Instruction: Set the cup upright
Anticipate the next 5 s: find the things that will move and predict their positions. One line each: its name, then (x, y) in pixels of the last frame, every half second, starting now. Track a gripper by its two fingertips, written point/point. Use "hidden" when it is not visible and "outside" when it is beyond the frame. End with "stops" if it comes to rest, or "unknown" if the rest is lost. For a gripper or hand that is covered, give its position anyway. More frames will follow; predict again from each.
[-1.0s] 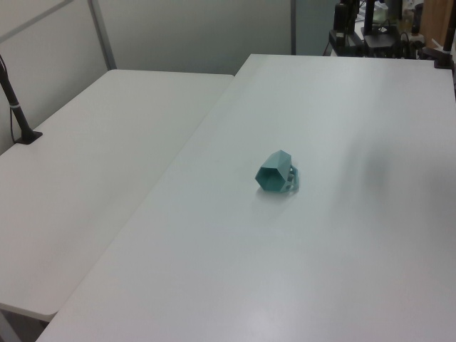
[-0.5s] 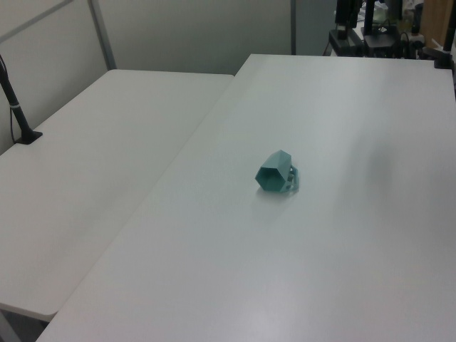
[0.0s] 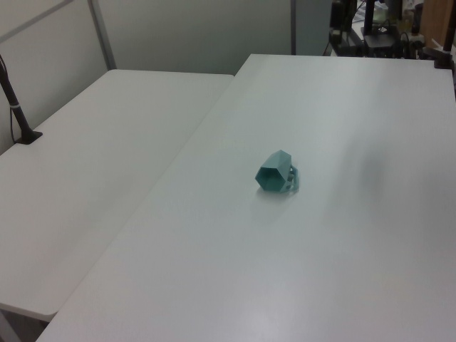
gripper: (346, 32)/(336, 43) (316, 55)/(302, 71) (295, 86)/(281, 112) (282, 100)/(270, 132) (273, 107)/(265, 142) (270, 123)/(265, 158) (271, 137)/(268, 171) (274, 146)/(270, 179) (275, 146)/(271, 177) (276, 154)/(274, 171) (275, 158)/(275, 163)

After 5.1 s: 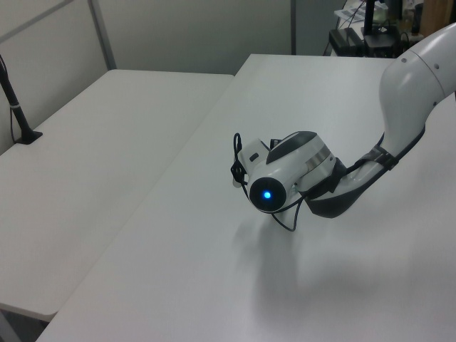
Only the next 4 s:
teal hexagonal cup: hidden (278, 162) (281, 137) (307, 113) (321, 123) (323, 136) (324, 140) stops
gripper: (275, 158)/(275, 163) (278, 153)/(277, 156) (286, 121)/(285, 124) (313, 103)/(311, 106) (329, 113)/(327, 114) (328, 135)/(327, 136) (333, 127)/(322, 136) (327, 83)/(309, 95) (349, 31)/(339, 41)

